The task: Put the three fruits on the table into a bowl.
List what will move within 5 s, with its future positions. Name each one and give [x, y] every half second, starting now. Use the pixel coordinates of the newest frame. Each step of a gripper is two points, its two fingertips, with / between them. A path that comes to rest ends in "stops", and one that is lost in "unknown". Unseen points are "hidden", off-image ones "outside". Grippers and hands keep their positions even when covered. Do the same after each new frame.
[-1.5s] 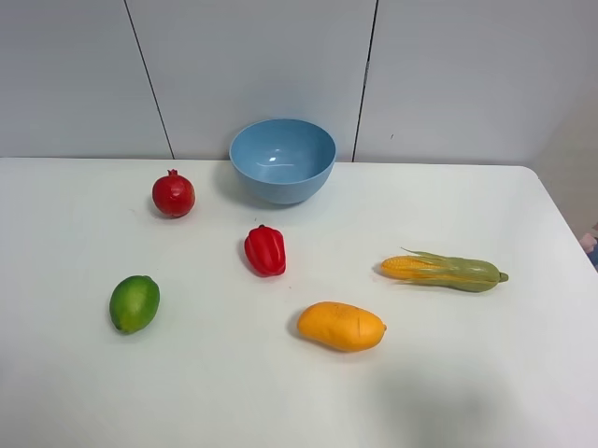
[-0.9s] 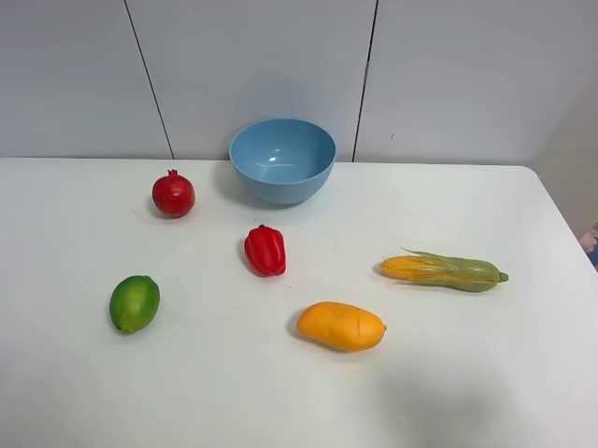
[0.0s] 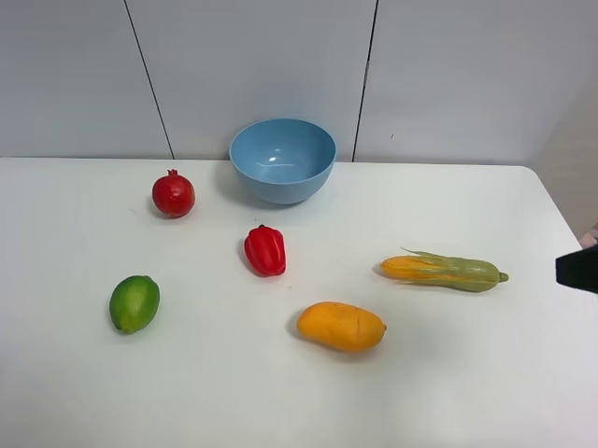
orange mango: [341, 327] [341, 327] [341, 327] [341, 327] [341, 327] [341, 327] [352, 323] [299, 160] [279, 132] [284, 165] [279, 170]
right gripper: [558, 280]/[558, 259] [482, 303]/[486, 270] [406, 325]/[415, 280] [360, 340]/[370, 290] [334, 349]/[344, 301] [335, 357]/[344, 308] [348, 355]/[355, 310] [286, 183]/[308, 148] [268, 155]/[293, 129] [255, 162]/[303, 138] [267, 125]/[319, 102]

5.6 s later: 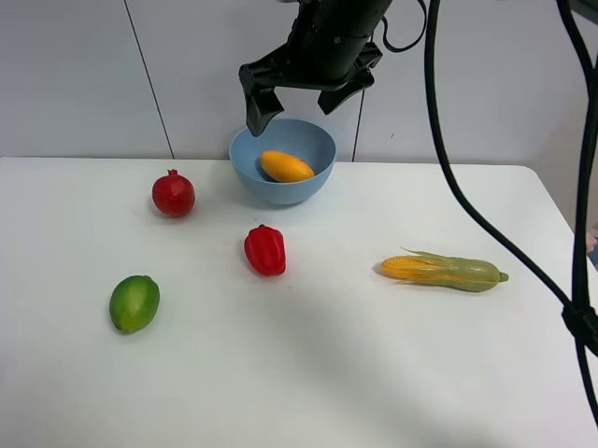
orange mango: [287, 167] [281, 170] [281, 171] [276, 174] stops
right gripper: [255, 135]/[326, 114] [283, 150]/[357, 129] [412, 181]/[482, 165] [534, 205]/[596, 194] outside outside outside outside outside outside outside

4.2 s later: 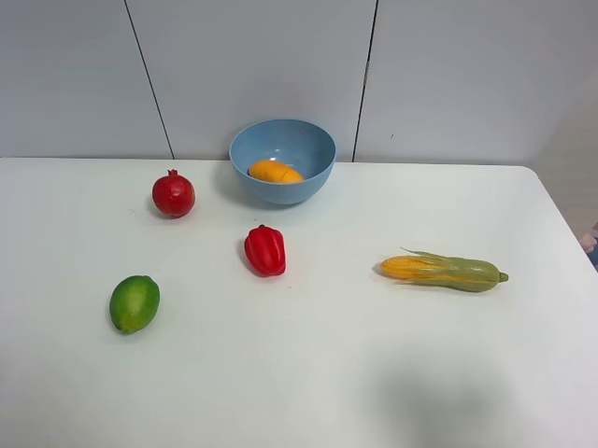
green lime: [135, 303] [135, 303] [135, 303] [135, 303] [135, 303] [135, 303] [135, 303] [132, 307] [164, 176] [214, 113] [269, 117]
left gripper: outside outside outside [59, 264]/[147, 254] [75, 292]/[158, 289] [91, 299]/[166, 302] [99, 305]/[170, 308] [104, 308]/[159, 311] [137, 175]/[190, 178] [189, 113]/[237, 114] [250, 120]/[287, 118]

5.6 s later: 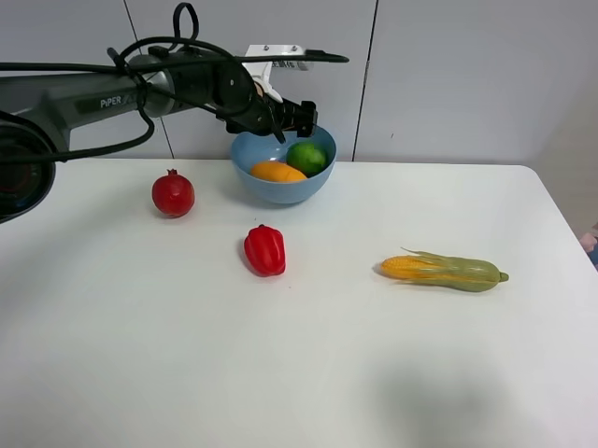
red pomegranate: [173, 195] [173, 195] [173, 195] [173, 195] [173, 195] [168, 194] [168, 136] [211, 88] [264, 97] [270, 129] [269, 143]
left gripper: [256, 134]/[309, 134] [180, 115]/[242, 108] [148, 179]/[207, 170] [137, 183]/[195, 177] [141, 196]/[197, 190] [148, 204]/[192, 202] [146, 146]/[194, 148] [192, 103]/[234, 107] [247, 110]/[282, 118] [247, 134]/[294, 139] [186, 120]/[246, 132]

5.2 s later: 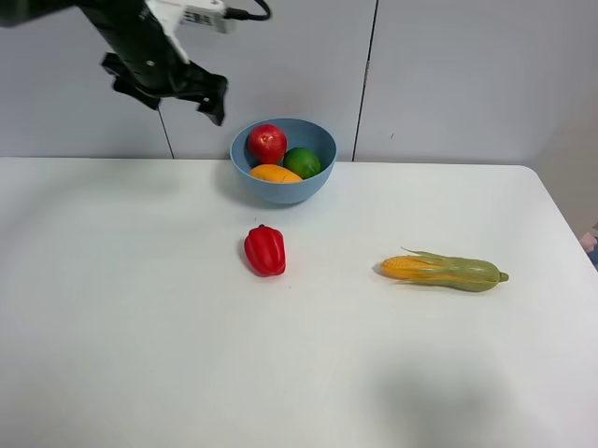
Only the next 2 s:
left gripper: [155, 108]/[220, 124] [43, 73]/[123, 88] outside outside outside

